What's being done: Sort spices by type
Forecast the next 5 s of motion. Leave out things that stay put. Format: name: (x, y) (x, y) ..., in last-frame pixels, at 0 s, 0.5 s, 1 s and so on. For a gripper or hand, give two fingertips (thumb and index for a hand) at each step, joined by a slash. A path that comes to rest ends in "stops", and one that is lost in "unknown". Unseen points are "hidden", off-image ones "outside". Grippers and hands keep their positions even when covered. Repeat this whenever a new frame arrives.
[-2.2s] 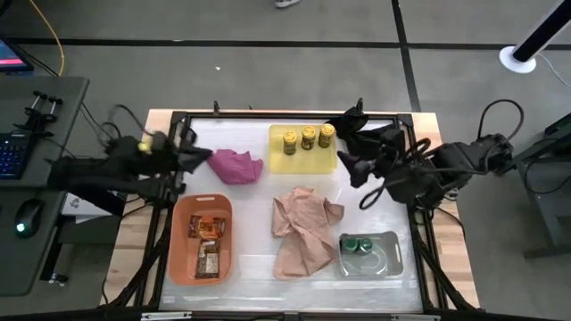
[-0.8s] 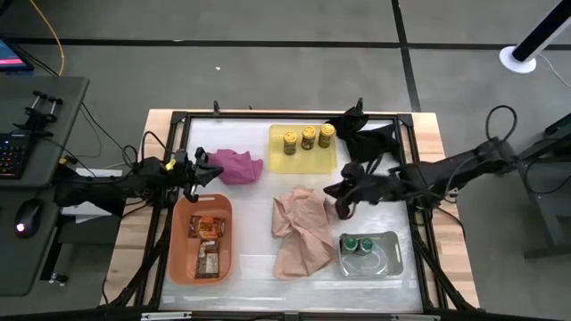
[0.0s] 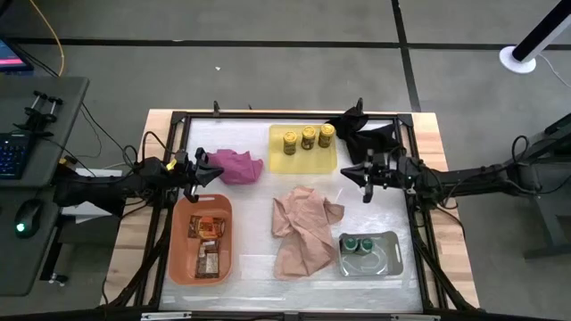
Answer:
robot's right gripper: (340, 171)/(340, 171) (340, 170)/(340, 170) (340, 174)/(340, 174) (340, 177)/(340, 177) (347, 178)/(347, 178) (357, 184)/(357, 184) stops

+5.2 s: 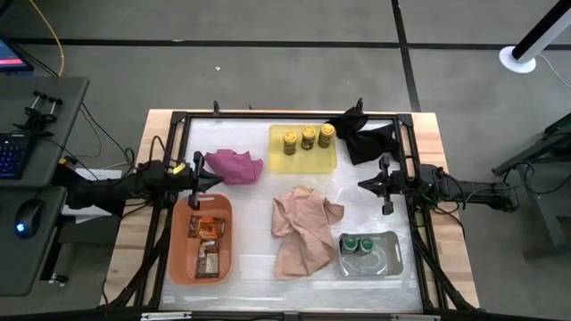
human hand: outside outside outside outside outside outside outside (88, 237)/(99, 245) outside outside (6, 213)/(26, 194)

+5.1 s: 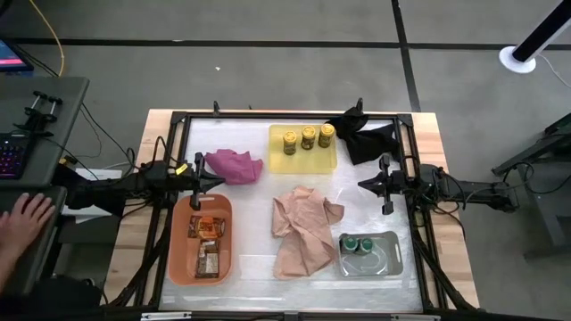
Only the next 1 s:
human hand: (6, 213)/(26, 194) (9, 222)/(26, 198) (8, 225)/(24, 202)

